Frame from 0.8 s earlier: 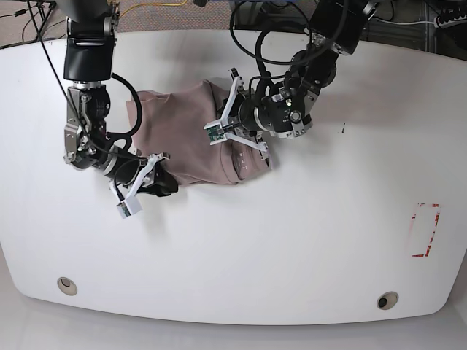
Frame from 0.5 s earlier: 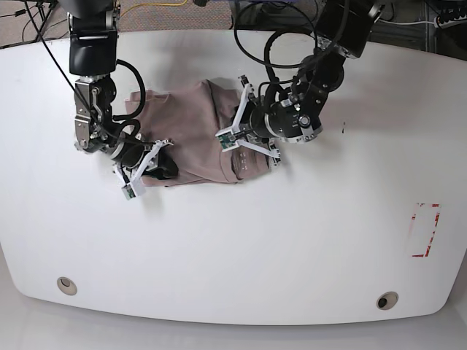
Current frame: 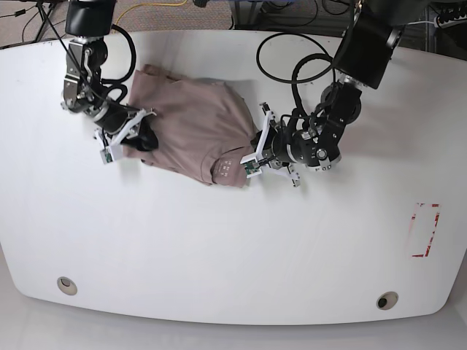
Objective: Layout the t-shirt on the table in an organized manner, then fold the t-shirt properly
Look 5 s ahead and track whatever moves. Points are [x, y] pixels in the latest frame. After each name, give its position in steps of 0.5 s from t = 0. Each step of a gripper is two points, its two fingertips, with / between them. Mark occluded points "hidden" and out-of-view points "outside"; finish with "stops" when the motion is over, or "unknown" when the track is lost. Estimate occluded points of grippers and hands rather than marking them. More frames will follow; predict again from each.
mauve t-shirt: [193, 126] [217, 130] [216, 132] [219, 132] [226, 134] [243, 147] [254, 155] [254, 155] [257, 156] [263, 159] [342, 155]
robot's left gripper: [255, 150]/[253, 146] [268, 187]/[266, 183] [252, 202]/[249, 197] [242, 133]/[240, 129] [261, 147]/[259, 142] [270, 182]/[267, 178] [289, 208]/[286, 204] [237, 195]/[234, 191] [244, 176]/[236, 172] [254, 170]/[247, 166] [333, 163]/[326, 159]
robot's right gripper: [156, 148]/[151, 150] [170, 138]/[164, 141] [166, 153]/[160, 156] [165, 157]/[159, 160] [171, 126]/[166, 128] [194, 111]/[191, 112] [177, 124]/[174, 126] [165, 137]/[162, 139] [159, 138]/[156, 139] [159, 136]/[155, 138] [146, 138]/[142, 140]

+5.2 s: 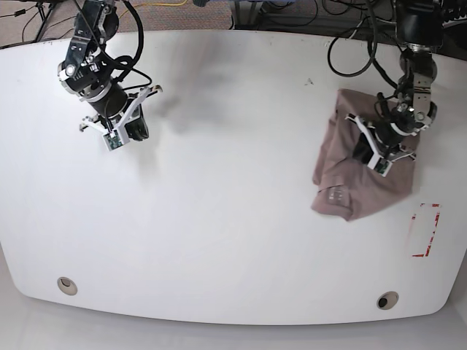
mauve t-shirt: [368, 152] [417, 141] [448, 132] [451, 129] stops
robot's left gripper: [358, 160]/[351, 156] [409, 147]/[402, 144] [442, 136]/[436, 133] outside/[462, 163] [386, 191]/[378, 187] [339, 125]/[331, 121] [323, 14]/[314, 10] outside outside outside outside
robot's right gripper: [146, 138]/[143, 140] [145, 141]/[142, 143] [145, 137]/[142, 139] [145, 136]/[142, 137] [145, 151]/[142, 153] [133, 108]/[130, 109] [135, 32]/[132, 33] outside outside outside outside

